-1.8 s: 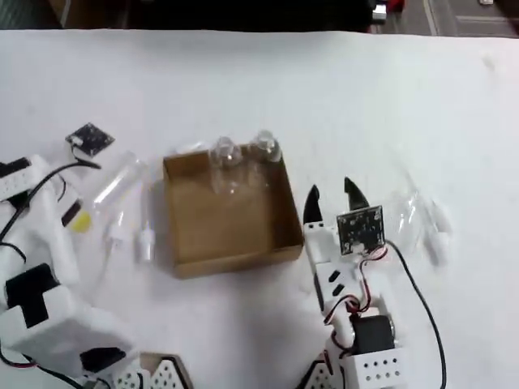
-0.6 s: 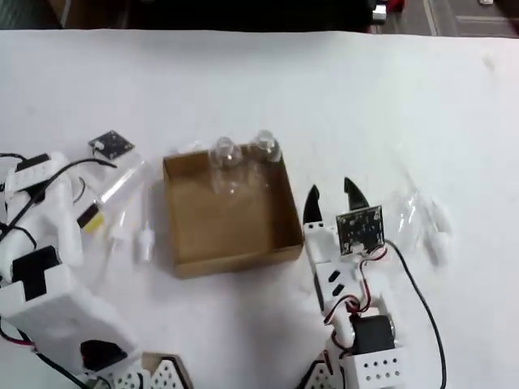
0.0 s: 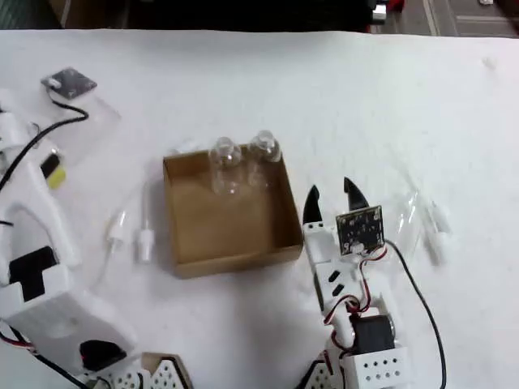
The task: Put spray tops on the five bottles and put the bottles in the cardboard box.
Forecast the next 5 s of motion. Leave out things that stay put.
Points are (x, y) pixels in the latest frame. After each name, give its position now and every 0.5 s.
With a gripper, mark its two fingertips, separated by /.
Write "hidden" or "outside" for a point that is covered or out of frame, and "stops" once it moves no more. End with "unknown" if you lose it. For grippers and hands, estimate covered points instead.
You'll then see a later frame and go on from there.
clear plastic bottle: (85, 131) (78, 180) (71, 229) (73, 241) (73, 242) (73, 242) (74, 242) stops
white spray top: (114, 241) (114, 241) (114, 241) (129, 240) stops
left gripper: (46, 165)/(60, 185) (38, 197)/(46, 218) (29, 229)/(32, 250) (27, 237)/(30, 257) (24, 239)/(28, 259) (27, 238)/(31, 258) (21, 240)/(29, 254) (11, 246)/(24, 249) (18, 249)/(31, 229) (35, 256)/(38, 223) (43, 254)/(45, 223)

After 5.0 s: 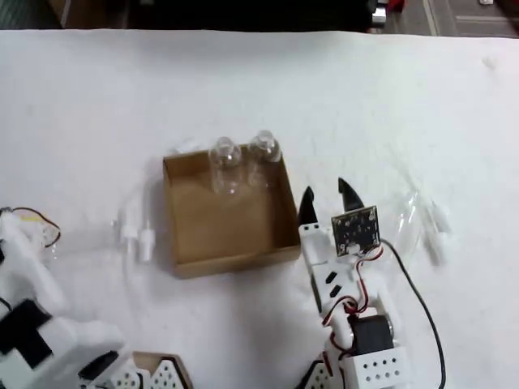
clear plastic bottle: (78, 241) (78, 242) (78, 243) (70, 225) (57, 196) (91, 174) (155, 158) (175, 153) (184, 152) (186, 154) (186, 156)
left gripper: (43, 254)/(45, 223) (42, 246)/(43, 234) (41, 237)/(42, 246) (30, 205)/(34, 212) (13, 159)/(21, 149) (53, 132)/(67, 122) (130, 119)/(151, 119) (157, 117)/(177, 119) (170, 117)/(188, 119) (175, 119)/(192, 121) (177, 122)/(195, 123)

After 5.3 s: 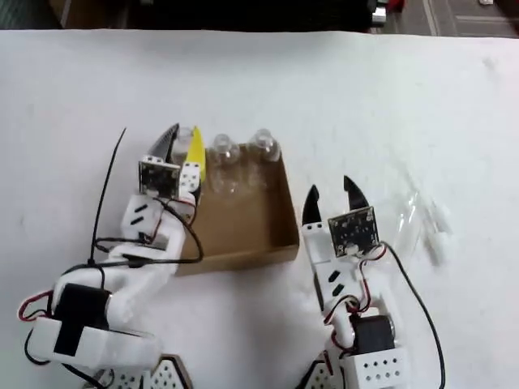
clear plastic bottle: (187, 158) (188, 163) (187, 166) (184, 168) stops
white spray top: (129, 240) (129, 240) (129, 240) (129, 240) (129, 240) (129, 240) (129, 240) (129, 240) (128, 239) (125, 238) (103, 190)
left gripper: (178, 123)/(196, 125) (180, 127)/(207, 130) (177, 130)/(209, 133) (173, 126)/(205, 130) (141, 113)/(178, 113) (118, 127)/(156, 124) (113, 160)/(148, 158) (108, 193)/(139, 192) (109, 208)/(134, 208) (115, 212)/(130, 211) (95, 167)/(110, 164)

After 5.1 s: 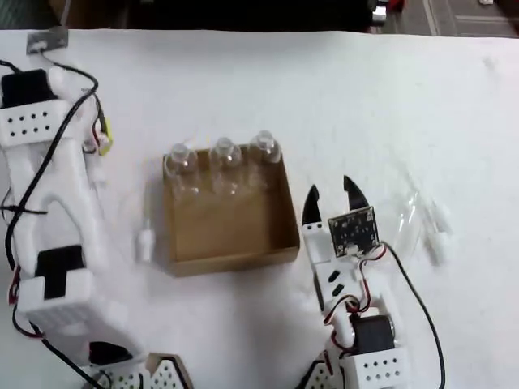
white spray top: (97, 178) (124, 130) (131, 65) (152, 87) (164, 105) (171, 120) (184, 139) (185, 148) stops
left gripper: (89, 156)/(105, 152) (109, 53)/(134, 46) (116, 7)/(142, 8) (138, 34)/(160, 35) (153, 56)/(173, 58) (163, 76)/(182, 79) (180, 100)/(204, 105) (177, 105)/(211, 115) (128, 113)/(164, 119) (83, 126)/(119, 128) (99, 145)/(128, 154)

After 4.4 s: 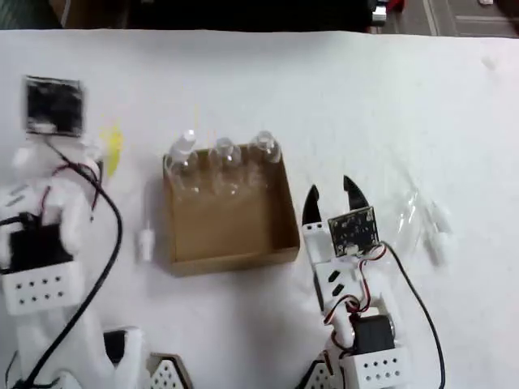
white spray top: (175, 152) (175, 152) (175, 152) (174, 152) (171, 152) (140, 163) (99, 183) (101, 190) hidden (101, 190) (110, 186)
left gripper: (80, 122)/(117, 122) (96, 142)/(126, 149) (111, 161)/(135, 175) (121, 174)/(140, 190) (125, 176)/(138, 188) (101, 188)/(111, 197) (56, 199)/(73, 213) (66, 184)/(93, 204) (109, 160)/(137, 179) (109, 165)/(136, 182) (115, 171)/(135, 182)

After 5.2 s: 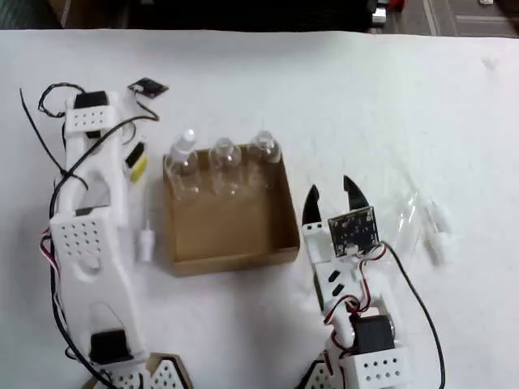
white spray top: (116, 184) (108, 134) (109, 93) (147, 92) (211, 69) (285, 46) (288, 60) (274, 73) (274, 81) hidden (263, 135)
left gripper: (121, 173)/(135, 180) (101, 110)/(120, 115) (93, 60)/(119, 64) (141, 54)/(176, 69) (206, 35)/(244, 51) (288, 11)/(317, 25) (291, 29)/(314, 40) (274, 46)/(296, 56) (276, 65)/(299, 76) (275, 69)/(300, 82) (189, 62)/(219, 76)
right gripper: (314, 184)/(345, 175) (314, 184)/(345, 175) (314, 184)/(345, 175) (316, 183)/(346, 175) (331, 179)/(361, 174) (348, 175)/(378, 173) stops

